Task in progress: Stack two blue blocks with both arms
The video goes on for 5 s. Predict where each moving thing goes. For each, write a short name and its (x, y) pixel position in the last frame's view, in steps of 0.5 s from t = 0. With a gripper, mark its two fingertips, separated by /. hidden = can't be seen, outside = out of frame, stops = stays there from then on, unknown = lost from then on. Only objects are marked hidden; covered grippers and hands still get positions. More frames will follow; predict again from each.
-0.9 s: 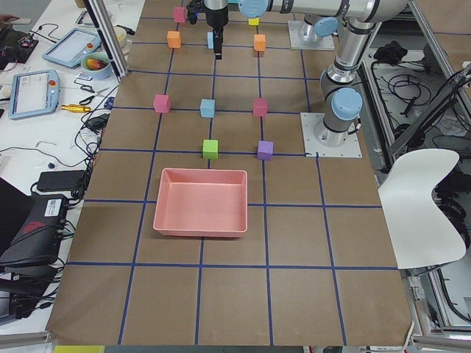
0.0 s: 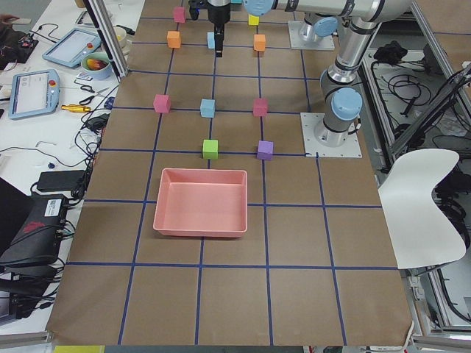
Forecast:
light blue block: (208, 108) (208, 108) (208, 108) (208, 108) (208, 108) (207, 108) (205, 107) (203, 105) (197, 88) (192, 71) (191, 67)
light blue block: (213, 40) (213, 40) hidden hidden hidden hidden hidden hidden hidden (191, 71) (191, 71)
right gripper: (219, 57)/(219, 49) (220, 65)/(220, 56) (211, 83)/(211, 74) (205, 98)/(205, 88) (204, 105)/(205, 96) (203, 112)/(205, 104) (202, 111)/(204, 102) (202, 109)/(203, 101) (197, 92)/(197, 84) (193, 74)/(192, 67) (192, 70)/(191, 63)
left gripper: outside outside outside (211, 47)/(211, 39) (206, 53)/(206, 46) (201, 59)/(201, 52) (196, 64)/(196, 57) (192, 68)/(192, 61) outside outside outside

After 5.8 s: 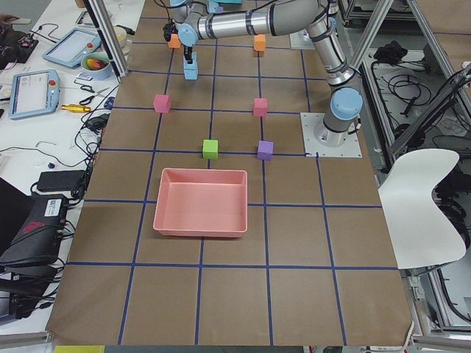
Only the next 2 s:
right gripper: (190, 63)/(189, 57) (189, 63)/(189, 57) (189, 63)/(188, 56) (189, 60)/(187, 52) (201, 54)/(200, 46)

